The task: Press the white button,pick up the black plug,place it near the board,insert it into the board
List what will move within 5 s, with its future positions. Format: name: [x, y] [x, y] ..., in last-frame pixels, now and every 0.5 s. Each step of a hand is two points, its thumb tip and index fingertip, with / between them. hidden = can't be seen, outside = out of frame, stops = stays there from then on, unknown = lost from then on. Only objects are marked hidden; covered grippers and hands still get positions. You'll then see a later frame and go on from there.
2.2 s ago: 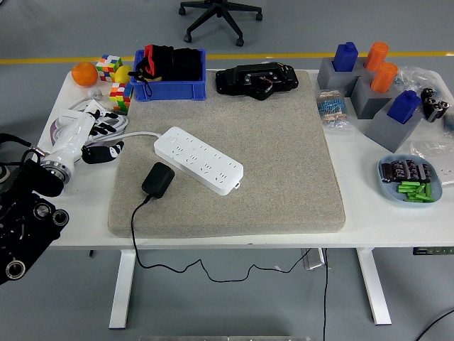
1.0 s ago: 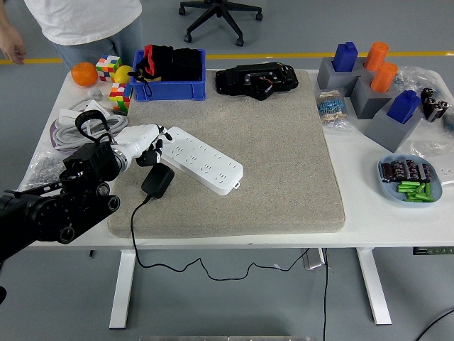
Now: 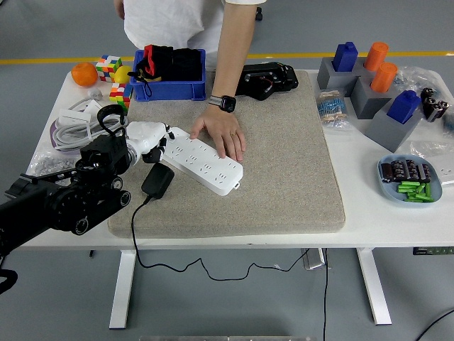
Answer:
black power adapter plug: [158, 180] [160, 182] [158, 182] [158, 182] [158, 182] [158, 182] [158, 179] [160, 168] [169, 153] stops
white and black robot hand: [164, 139]/[174, 139] [165, 141]/[175, 140] [162, 115]/[174, 112] [161, 139]/[171, 129] [172, 174]/[159, 145] [178, 189]/[157, 158] [174, 190]/[158, 160] [171, 180]/[158, 150] [178, 165]/[167, 137] [178, 162]/[168, 134] [176, 163]/[165, 136]
human hand on the left: [124, 17]/[126, 20] [135, 33]/[133, 40] [138, 31]/[137, 37] [143, 36]/[141, 43] [143, 37]/[142, 44] [143, 38]/[141, 44] stops

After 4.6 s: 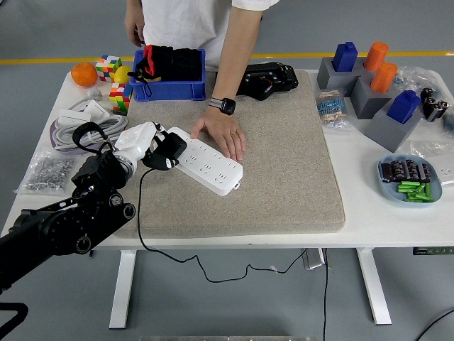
white and black robot hand: [177, 162]/[167, 134] [175, 163]/[165, 136] [176, 164]/[166, 136] [177, 165]/[169, 133] [190, 159]/[178, 120] [201, 161]/[178, 117] [189, 181]/[165, 141] [199, 178]/[182, 140] [199, 178]/[184, 141] [199, 179]/[185, 143] [200, 162]/[187, 130]

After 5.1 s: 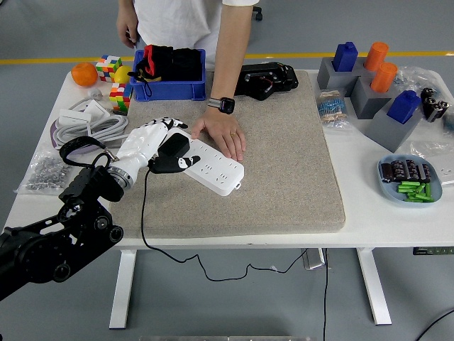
white and black robot hand: [200, 158]/[187, 126] [169, 148]/[159, 117] [138, 140]/[117, 115] [113, 133]/[89, 110] [88, 127]/[63, 106] [72, 126]/[46, 108] [68, 121]/[42, 103] [70, 119]/[44, 100] [70, 120]/[44, 101] [71, 119]/[46, 100] [72, 118]/[47, 98]
human hand with watch on the right: [194, 139]/[229, 158] [196, 70]/[216, 85] outside outside outside outside outside outside outside outside outside

